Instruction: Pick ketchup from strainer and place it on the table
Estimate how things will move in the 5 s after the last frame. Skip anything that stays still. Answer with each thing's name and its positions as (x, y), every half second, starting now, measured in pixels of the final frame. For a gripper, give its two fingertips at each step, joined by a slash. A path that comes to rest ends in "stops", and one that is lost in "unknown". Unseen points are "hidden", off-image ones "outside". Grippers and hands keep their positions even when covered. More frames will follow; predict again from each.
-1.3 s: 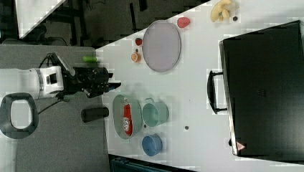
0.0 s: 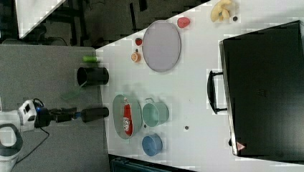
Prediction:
red ketchup bottle: (127, 119) (127, 119) (127, 119) (127, 119) (127, 119) (126, 119) (115, 118) (99, 113) (83, 107) (111, 93) (137, 84)
robot gripper: (81, 115)/(76, 109) (98, 117)/(92, 114) (115, 119)/(108, 118) (122, 120)/(116, 120) (126, 121)/(121, 121) (130, 122)/(126, 122) (120, 123)/(113, 122) (104, 118)/(97, 117) (87, 114)/(81, 112) (115, 101)/(107, 97) (141, 93)/(132, 87)

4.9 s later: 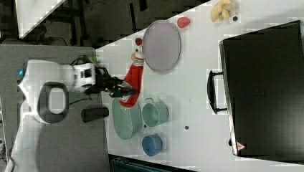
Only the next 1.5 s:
red ketchup bottle: (133, 82) (152, 88) (171, 93) (188, 98)
robot gripper: (136, 92)/(127, 86) (155, 97)/(146, 91) (173, 102)/(165, 97) (189, 106)/(181, 102)

